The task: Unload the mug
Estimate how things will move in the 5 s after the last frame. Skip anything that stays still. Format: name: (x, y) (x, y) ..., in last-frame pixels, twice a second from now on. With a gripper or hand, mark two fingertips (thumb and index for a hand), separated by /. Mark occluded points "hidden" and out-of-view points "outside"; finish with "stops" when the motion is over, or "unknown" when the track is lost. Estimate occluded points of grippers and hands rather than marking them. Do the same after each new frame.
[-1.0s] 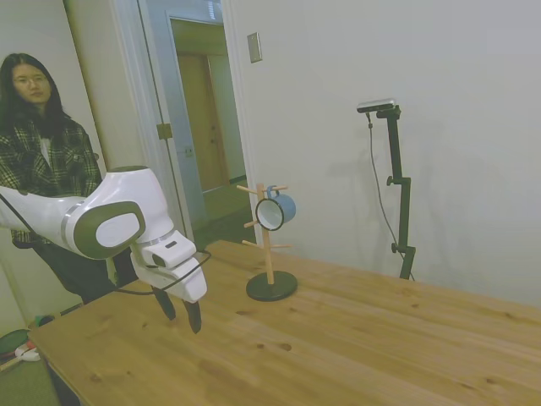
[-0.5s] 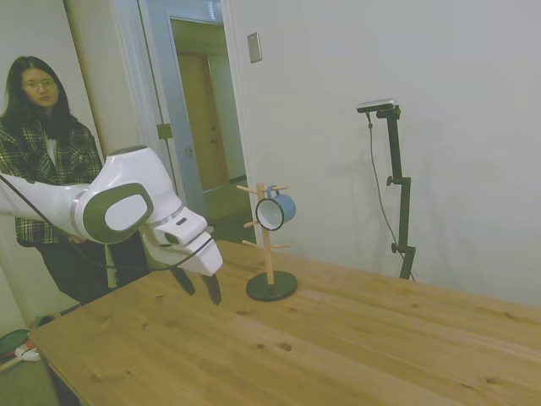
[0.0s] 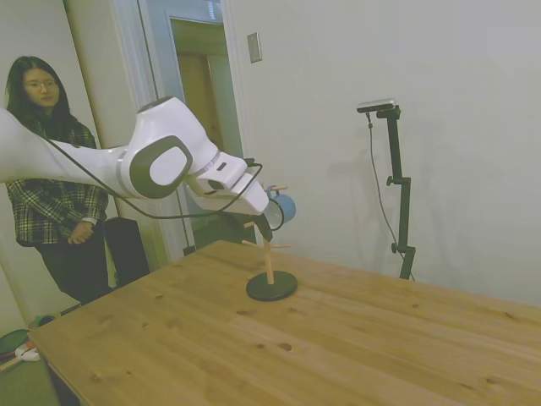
human hand on the left: (84, 235)/(85, 241) (85, 235)/(86, 241) (82, 235)/(84, 241) (83, 235)/(85, 241) (70, 238)/(71, 244) (73, 238)/(74, 244) stops
human hand on the right: (75, 228)/(70, 240) (76, 228)/(70, 241) (74, 229)/(68, 241) (74, 229)/(68, 241) (61, 231)/(56, 244) (63, 232)/(58, 244) (62, 232)/(57, 244) (63, 232)/(59, 244) stops
gripper: (260, 240)/(235, 236) (282, 223)/(258, 220) (299, 221)/(275, 218) (305, 221)/(281, 219) (305, 219)/(282, 217) (301, 217)/(284, 216) (294, 216)/(286, 215) (286, 214)/(286, 214) (285, 210)/(285, 210) (284, 208)/(284, 208) (282, 204)/(282, 204)

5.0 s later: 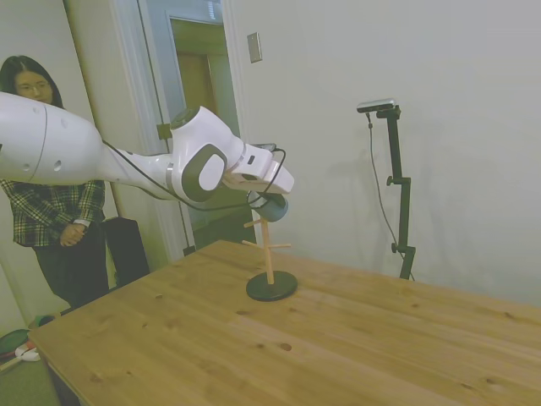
blue enamel mug: (269, 204) (276, 204) (292, 208) (308, 237) (324, 291) (338, 322) (349, 336) (347, 343) (351, 350) stops
gripper: (282, 204)/(282, 204) (290, 205)/(290, 205) (311, 205)/(311, 205) (318, 244)/(318, 244) (332, 308)/(332, 308) (362, 341)/(362, 341) (363, 347)/(363, 347) (361, 354)/(361, 354) (367, 365)/(367, 365) (367, 369)/(367, 368) (376, 332)/(364, 325)

